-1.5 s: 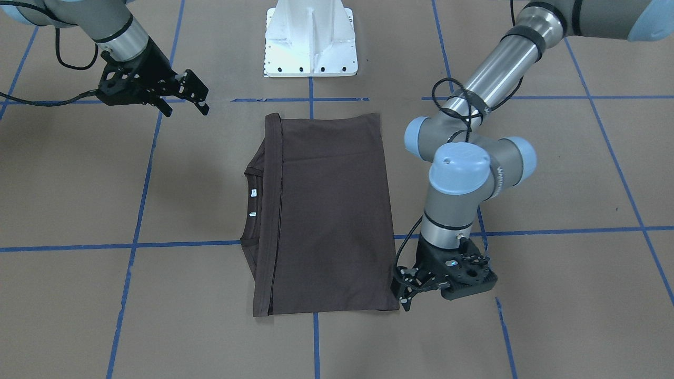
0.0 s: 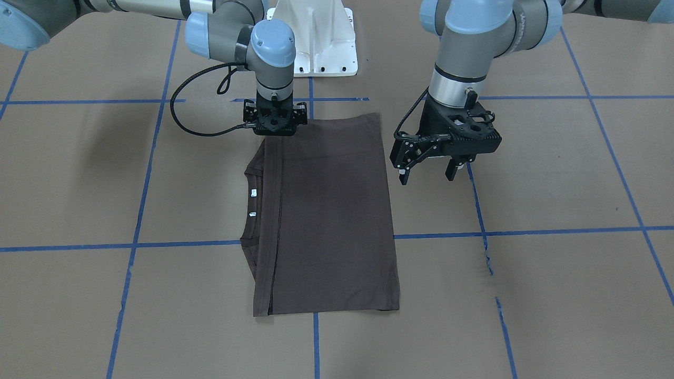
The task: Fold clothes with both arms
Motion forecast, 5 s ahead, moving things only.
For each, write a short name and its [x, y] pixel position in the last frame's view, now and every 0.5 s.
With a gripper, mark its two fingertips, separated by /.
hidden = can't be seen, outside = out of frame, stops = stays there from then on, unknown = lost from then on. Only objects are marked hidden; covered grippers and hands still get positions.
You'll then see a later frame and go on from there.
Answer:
robot's left gripper: [447, 181]/[404, 184] [447, 180]/[404, 183] [445, 179]/[402, 182] [441, 177]/[399, 180] [439, 177]/[397, 179] [423, 151]/[388, 156] [390, 118]/[362, 126] [384, 118]/[360, 126] [378, 123]/[366, 127] [371, 123]/[370, 123] [370, 121]/[369, 121]
robot's right gripper: [292, 130]/[259, 129] [283, 130]/[250, 128] [274, 133]/[240, 131] [252, 133]/[218, 131] [240, 129]/[204, 127] [257, 121]/[219, 123] [263, 116]/[224, 119] [263, 114]/[224, 118] [263, 115]/[224, 118] [263, 115]/[225, 117] [280, 116]/[248, 108]

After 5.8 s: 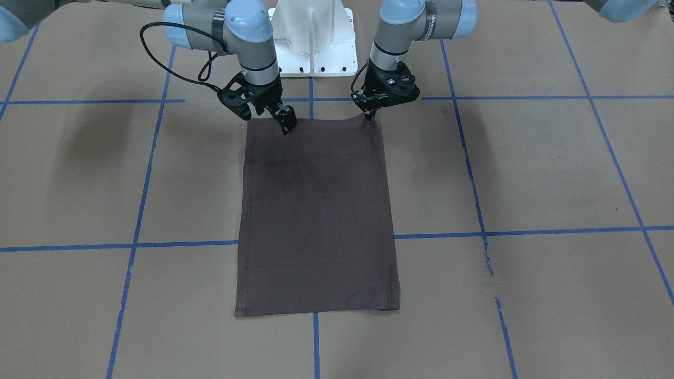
dark brown T-shirt: [317, 217] [317, 217] [316, 216] [316, 216] [315, 215] [315, 214] [314, 213] [313, 209] [317, 191] [321, 173] [324, 156]
robot's left gripper: [369, 121]/[368, 121] [369, 121]/[369, 121] [369, 121]/[369, 121] [370, 121]/[369, 122] [370, 122]/[369, 122] [370, 122]/[369, 122] [370, 122]/[369, 122] [370, 122]/[370, 122] [367, 118]/[366, 119] [361, 88]/[360, 88] [358, 52]/[357, 52]
robot's right gripper: [285, 133]/[261, 115] [286, 136]/[265, 116] [284, 133]/[263, 113] [284, 132]/[264, 113] [284, 131]/[267, 114] [283, 130]/[270, 118] [282, 131]/[271, 121] [278, 128]/[277, 127] [281, 122]/[280, 121] [277, 105]/[275, 104] [281, 90]/[279, 89]

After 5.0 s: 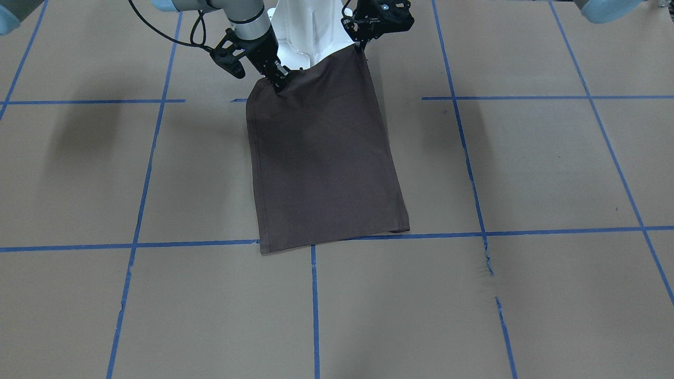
dark brown T-shirt: [324, 156] [326, 172] [328, 185] [329, 192] [330, 196] [330, 200] stops
robot's left gripper: [358, 52]/[357, 52] [373, 84]/[372, 85] [386, 131]/[385, 131] [389, 141]/[388, 142] [404, 190]/[401, 192] [468, 260]/[439, 278] [514, 256]/[477, 270] [656, 230]/[607, 230] outside outside outside
robot's right gripper: [281, 90]/[279, 89] [280, 112]/[278, 111] [287, 160]/[285, 160] [297, 179]/[295, 178] [298, 217]/[294, 214] [293, 286]/[268, 266] [214, 304]/[178, 282] [20, 277]/outside outside outside outside

